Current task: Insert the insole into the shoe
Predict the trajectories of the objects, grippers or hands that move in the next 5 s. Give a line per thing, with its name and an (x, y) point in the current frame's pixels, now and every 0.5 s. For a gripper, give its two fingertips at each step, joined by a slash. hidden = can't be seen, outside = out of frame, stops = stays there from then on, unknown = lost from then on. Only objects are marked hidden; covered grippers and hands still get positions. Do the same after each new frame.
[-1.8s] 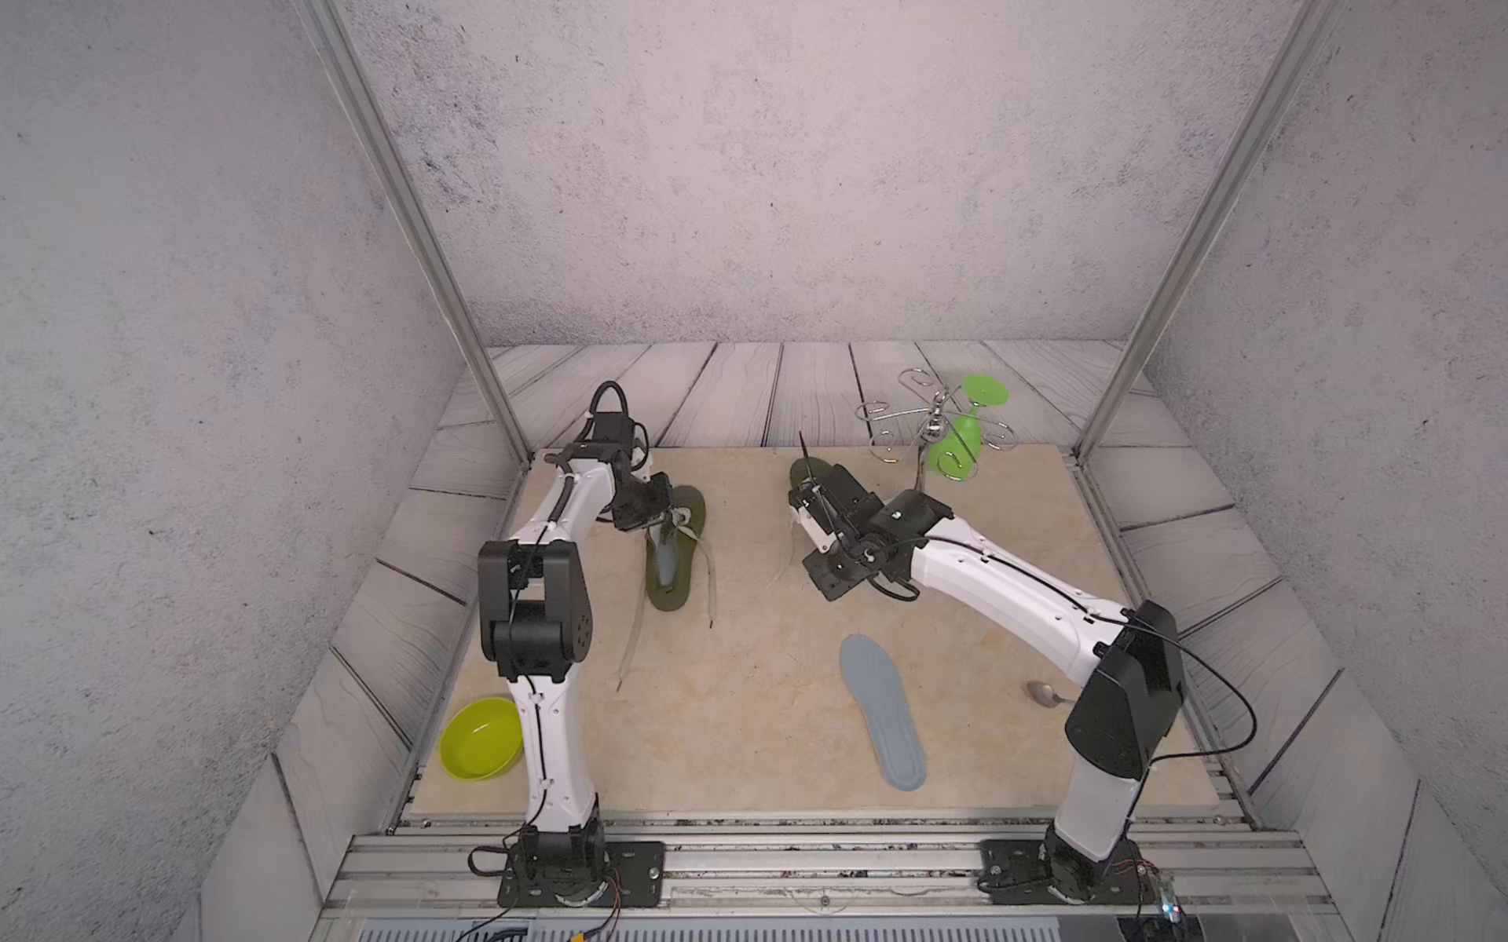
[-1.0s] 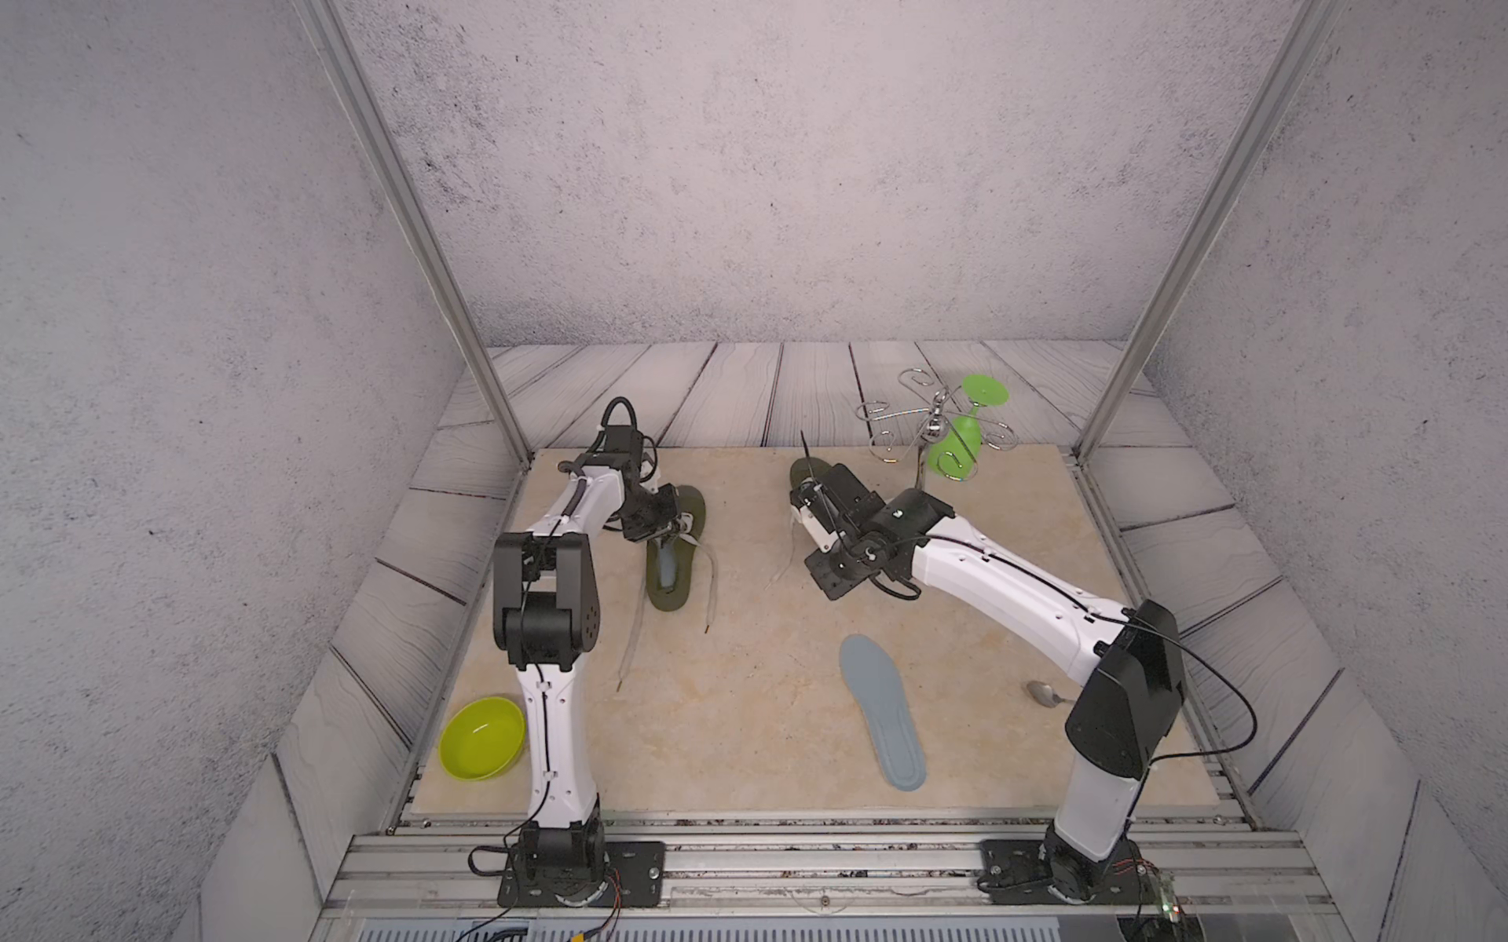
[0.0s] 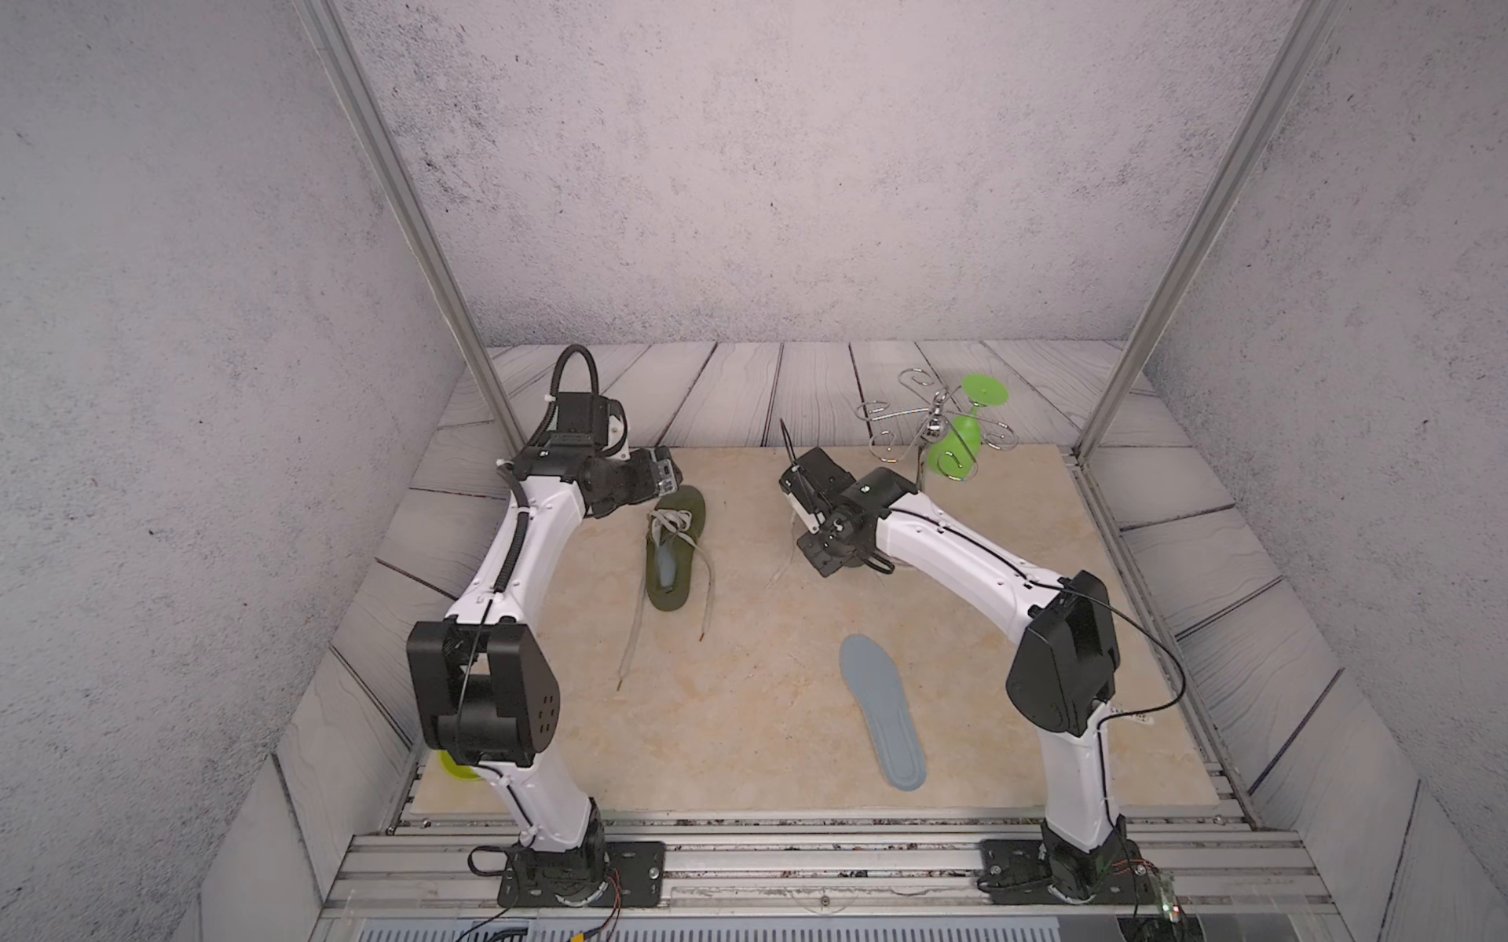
olive green lace-up shoe: (836, 513) (857, 511) (852, 511) (849, 512) (839, 519) (788, 558) (773, 593) stops
robot's left gripper: (630, 495)/(680, 477) (636, 540)/(684, 519) (640, 551)/(686, 529) (645, 558)/(687, 535) (649, 554)/(687, 533) (648, 585)/(693, 559) (664, 592)/(702, 576) (707, 618)/(739, 604) (708, 616)/(742, 601) (733, 657)/(767, 643) (741, 667)/(776, 654)
robot's right gripper: (827, 551)/(838, 542) (828, 540)/(841, 529) (817, 537)/(832, 523) (806, 550)/(820, 538) (811, 546)/(813, 545) (783, 570)/(785, 569) (779, 615)/(794, 601) (823, 602)/(846, 586) (902, 679)/(932, 666) (908, 701)/(937, 695) (896, 714)/(922, 709)

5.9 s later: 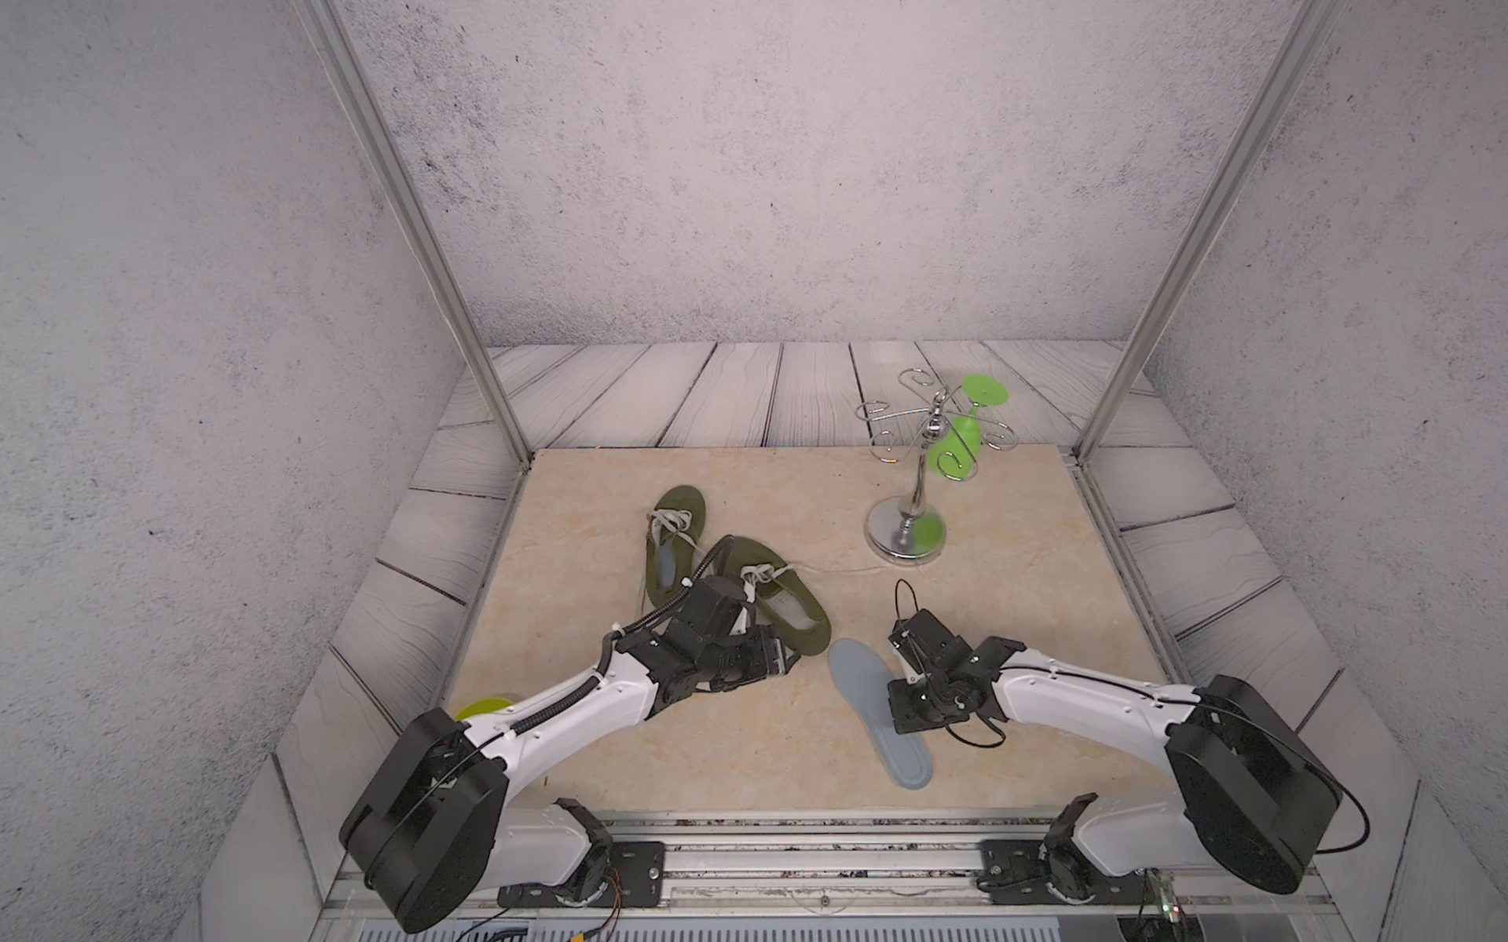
light blue insole: (881, 709) (880, 672) (867, 643) (841, 636) (848, 626) (853, 608) (855, 598) (855, 598) (858, 596) (868, 599) (879, 602)
robot's left gripper: (764, 663)/(798, 652) (789, 660)/(823, 648) (813, 640)/(843, 628) (828, 625)/(840, 620) (835, 614)/(835, 613) (839, 591)/(840, 590) (840, 588)/(840, 587) (840, 588)/(840, 587) (841, 587)/(841, 586) (830, 611)/(839, 585) (759, 551)/(787, 542)
robot's right gripper: (901, 715)/(902, 715) (911, 683)/(912, 683) (892, 641)/(893, 641) (866, 642)/(867, 642) (848, 629)/(900, 616) (851, 611)/(904, 581) (850, 615)/(899, 580) (851, 630)/(894, 599) (859, 629)/(888, 609) (868, 629)/(888, 616) (884, 627)/(903, 616)

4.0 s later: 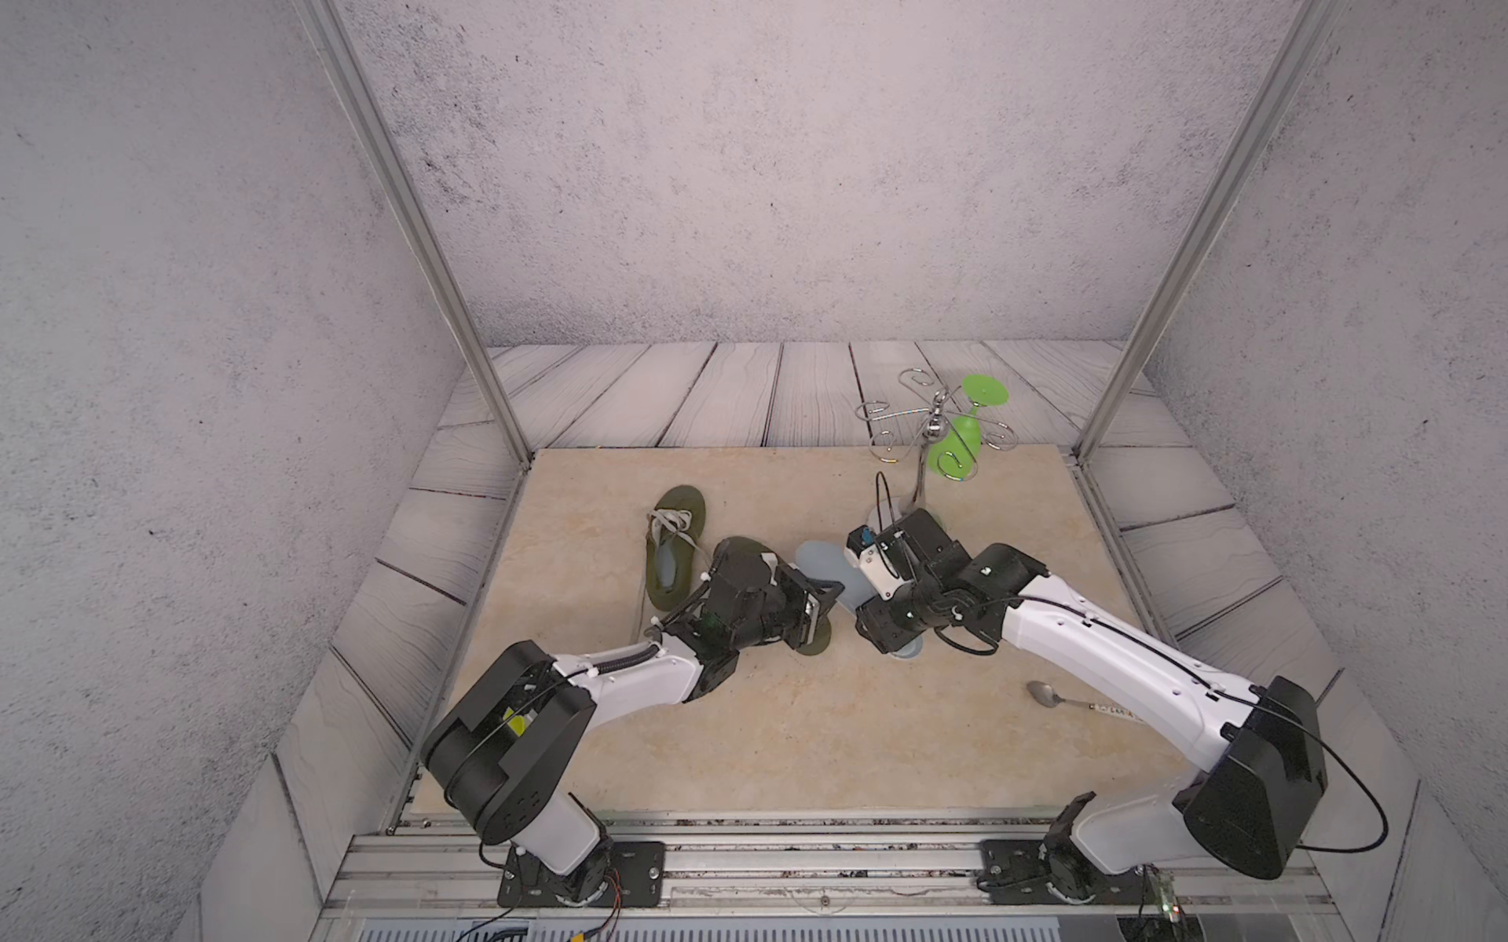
light blue insole: (858, 596) (868, 599) (879, 602) (894, 611) (909, 621) stops
robot's left gripper: (841, 587)/(841, 586) (830, 611)/(839, 585) (759, 551)/(787, 542) (764, 595)/(781, 602) (768, 584)/(782, 595) (776, 589)/(782, 594) (767, 591)/(778, 601) (764, 592)/(780, 606) (764, 589)/(779, 604) (768, 589)/(769, 590) (775, 579)/(776, 579)
robot's right gripper: (859, 629)/(888, 610) (868, 629)/(889, 616) (884, 627)/(903, 616) (918, 655)/(938, 645) (927, 662)/(947, 653) (929, 661)/(949, 653) (930, 660)/(949, 652) (932, 659)/(952, 652) (932, 660)/(951, 652) (933, 660)/(952, 652) (925, 657)/(940, 649)

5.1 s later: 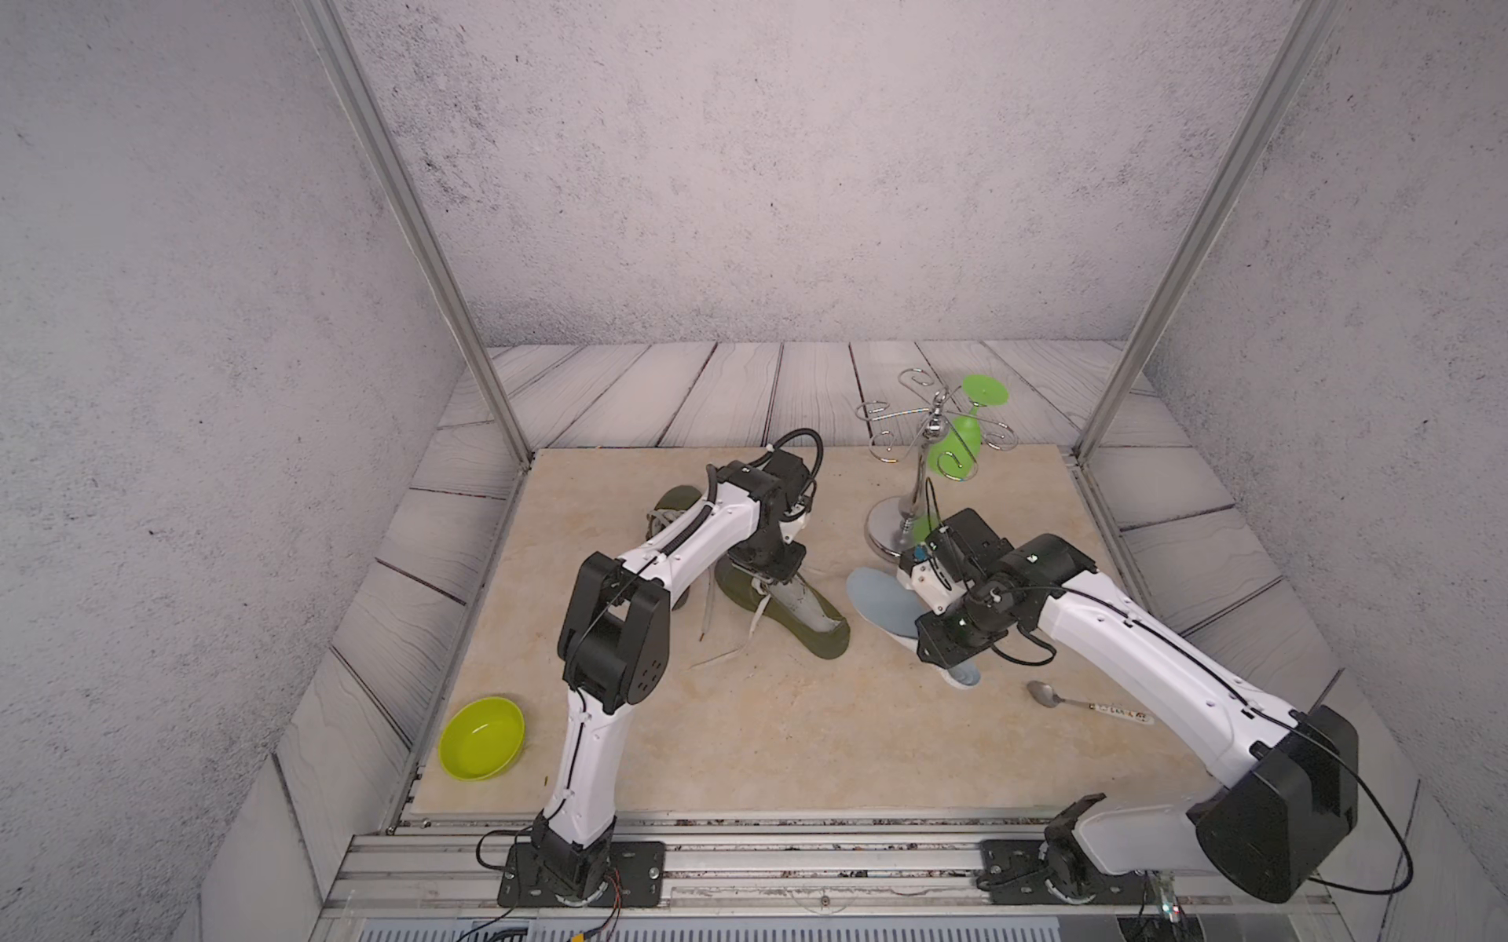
light blue insole: (909, 624) (887, 627) (866, 635) (854, 636) (848, 629) (842, 621) (838, 617) (835, 617) (832, 617) (822, 606) (811, 594)
robot's left gripper: (775, 580)/(776, 580) (777, 592)/(778, 592) (779, 595)/(780, 595) (784, 598)/(785, 598) (783, 599)/(784, 599) (790, 599)/(792, 599) (793, 596)/(793, 597) (794, 587)/(794, 587) (796, 604)/(797, 604) (798, 594)/(799, 594) (797, 586)/(798, 586)
robot's right gripper: (922, 656)/(937, 649) (898, 661)/(912, 653) (883, 670)/(895, 663) (864, 670)/(876, 664) (858, 655)/(870, 651) (854, 639)/(865, 633) (855, 632)/(861, 626) (847, 625)/(852, 619) (852, 642)/(856, 636) (840, 616)/(842, 611) (830, 605)/(832, 601)

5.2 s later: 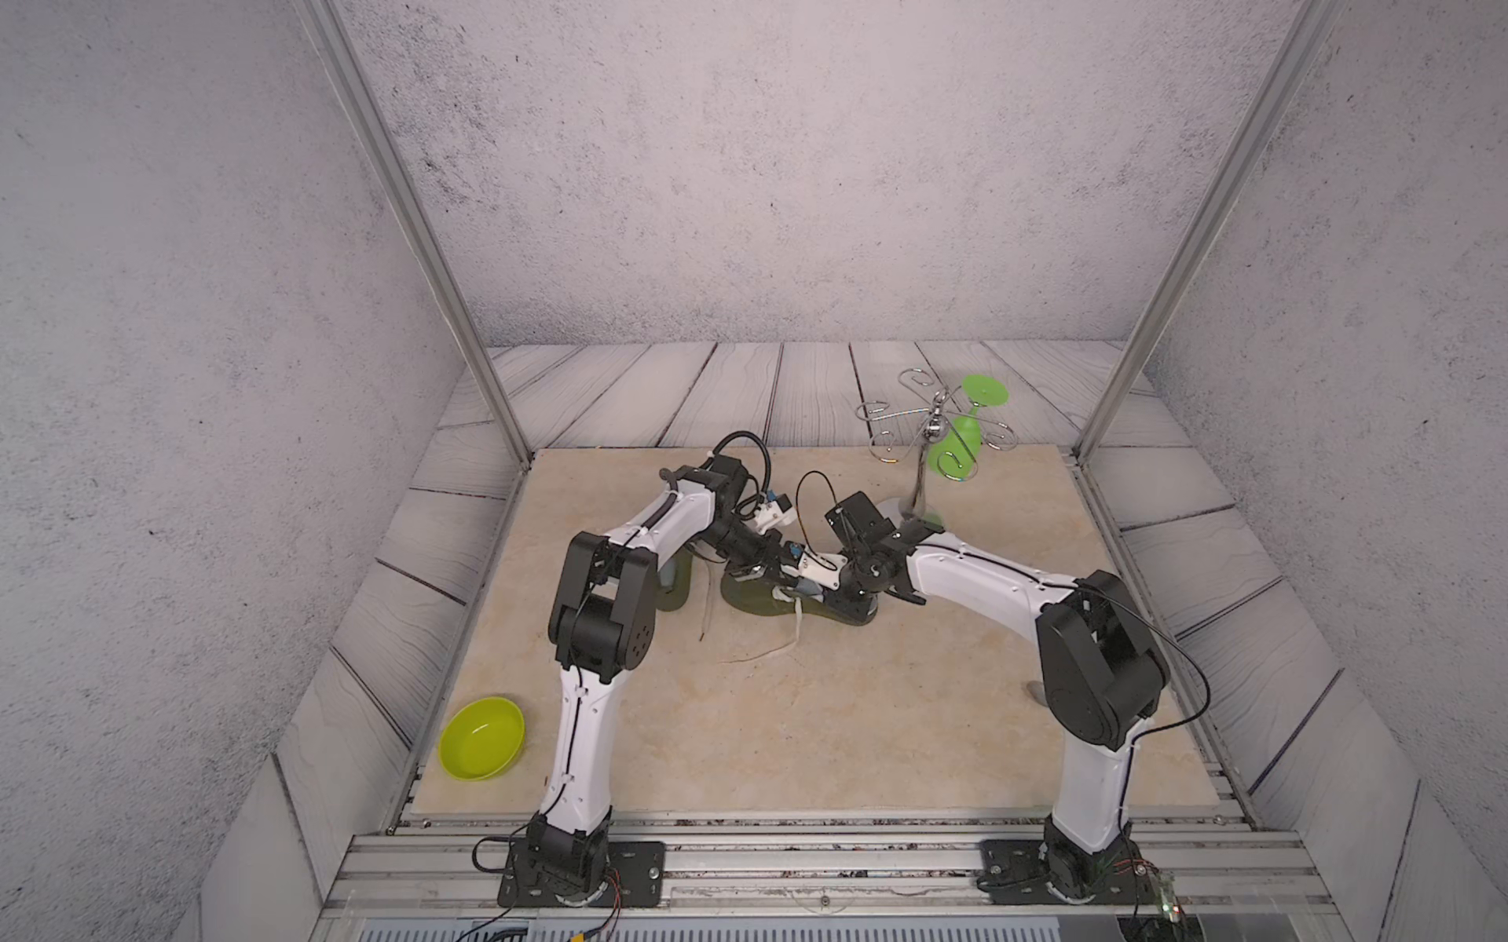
robot's right gripper: (825, 603)/(826, 598) (818, 600)/(819, 596) (820, 608)/(821, 604) (814, 585)/(815, 581) (798, 585)/(798, 581) (790, 588)/(792, 570) (796, 595)/(799, 563) (795, 601)/(803, 558) (830, 600)/(842, 570) (842, 606)/(846, 585) (841, 607)/(843, 588)

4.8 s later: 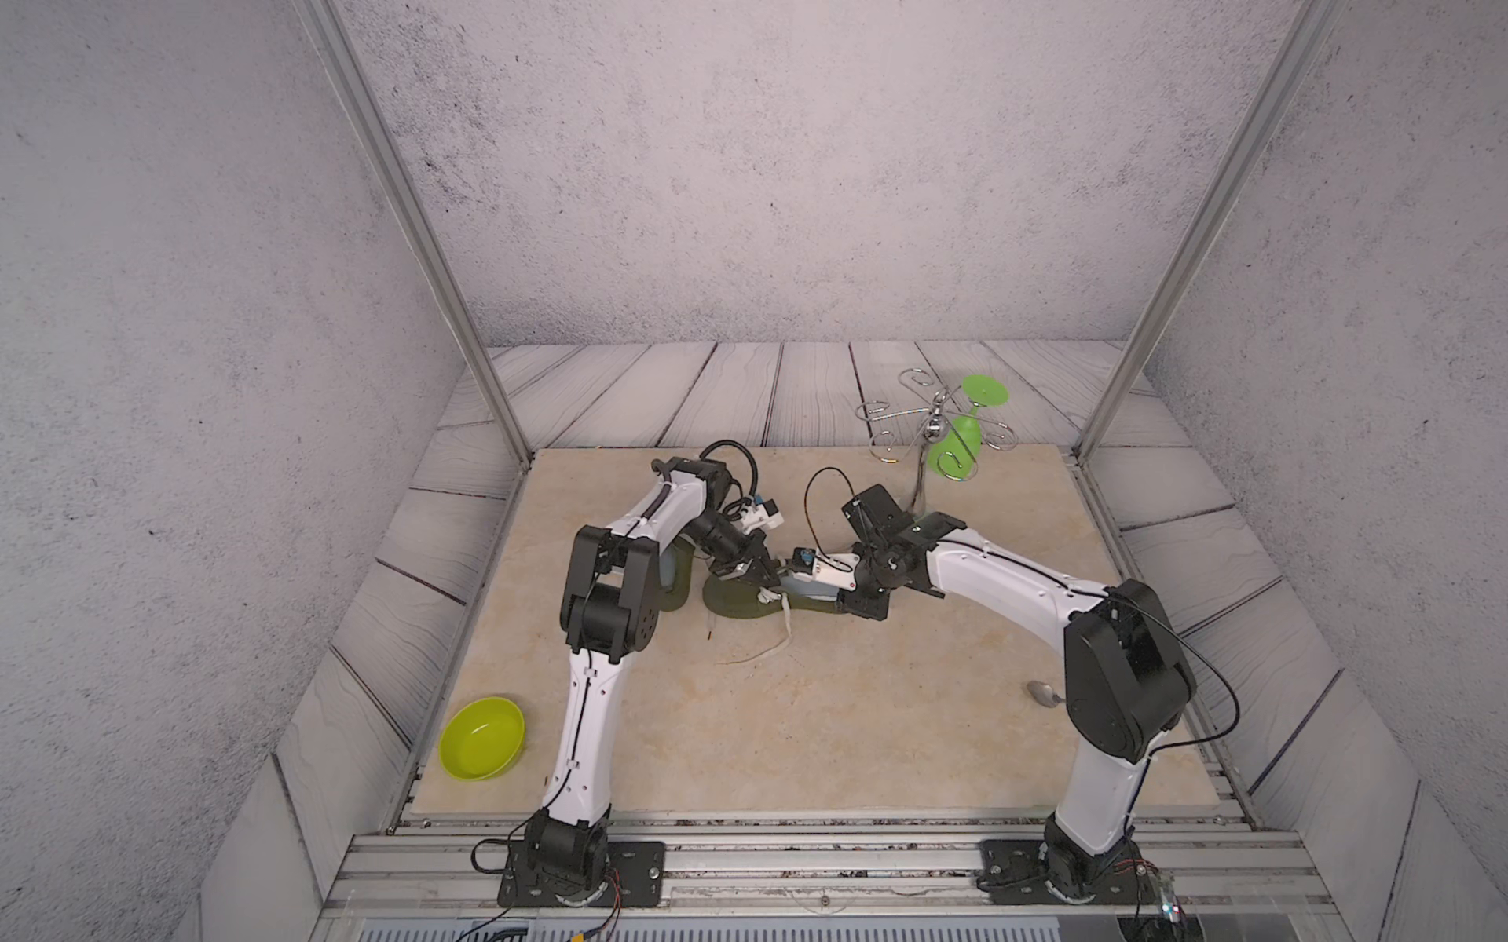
robot's left gripper: (778, 587)/(779, 587) (777, 583)/(778, 583) (777, 580)/(777, 580) (772, 580)/(772, 580) (769, 569)/(778, 568) (720, 550)/(736, 548) (687, 558)/(705, 555) (689, 574)/(706, 570) (692, 574)/(710, 570) (718, 589)/(737, 589) (785, 621)/(786, 621)
robot's right gripper: (839, 609)/(843, 588) (840, 596)/(840, 595) (828, 584)/(828, 583) (806, 557)/(806, 556) (809, 578)/(812, 556) (819, 560)/(829, 530) (781, 511)/(784, 503) (788, 530)/(789, 525) (808, 564)/(808, 563) (827, 579)/(828, 576) (891, 609)/(896, 605)

